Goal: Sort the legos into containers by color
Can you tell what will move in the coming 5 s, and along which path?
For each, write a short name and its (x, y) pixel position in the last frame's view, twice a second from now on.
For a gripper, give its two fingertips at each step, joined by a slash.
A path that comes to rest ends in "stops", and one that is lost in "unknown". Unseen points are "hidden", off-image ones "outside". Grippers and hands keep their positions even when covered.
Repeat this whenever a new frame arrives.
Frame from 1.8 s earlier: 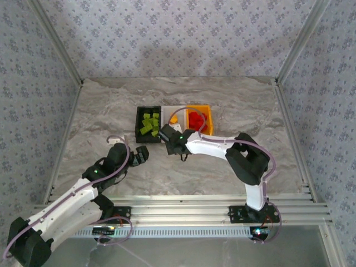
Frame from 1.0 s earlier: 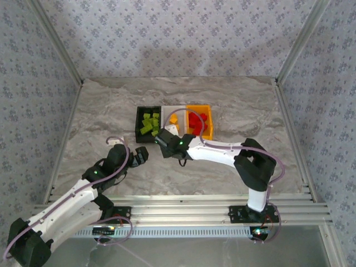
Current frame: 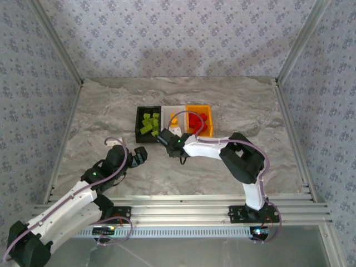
robot's left gripper: (125, 156)/(142, 150) (125, 156)/(142, 150) (126, 156)/(143, 150) (127, 156)/(144, 150) (131, 153)/(149, 148) stops
robot's right gripper: (175, 149)/(181, 147) (169, 130)/(175, 129) (166, 120)/(177, 119) (166, 119)/(183, 117) (190, 143)/(208, 142) (198, 151)/(213, 153) (202, 146)/(214, 148) (213, 153)/(224, 157) (206, 153)/(219, 155) (206, 147)/(212, 148) (194, 111)/(201, 112)

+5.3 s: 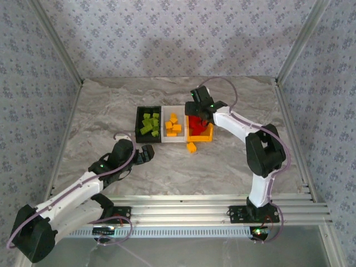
yellow lego brick: (191, 147) (191, 147) hidden hidden hidden hidden hidden hidden (169, 117) stops
robot's left gripper: (133, 154)/(150, 149) (133, 153)/(150, 148) (132, 154)/(149, 148) (131, 154)/(149, 149) (131, 154)/(148, 149) (128, 154)/(145, 148) (123, 150)/(141, 143) (96, 125)/(115, 117) (93, 132)/(112, 128) (101, 133)/(120, 131) (99, 131)/(118, 128)
robot's right gripper: (189, 108)/(204, 109) (184, 143)/(202, 141) (188, 152)/(202, 150) (190, 149)/(197, 147) (175, 142)/(181, 140) (167, 115)/(176, 113) (172, 114)/(190, 112) (194, 124)/(215, 124) (215, 122)/(235, 127) (224, 125)/(243, 132) (249, 123)/(269, 130)

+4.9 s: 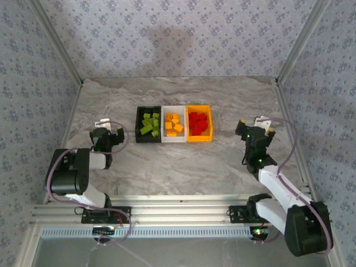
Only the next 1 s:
robot's right gripper: (244, 121)/(265, 128) (240, 132)/(259, 134) (241, 127)/(260, 130)

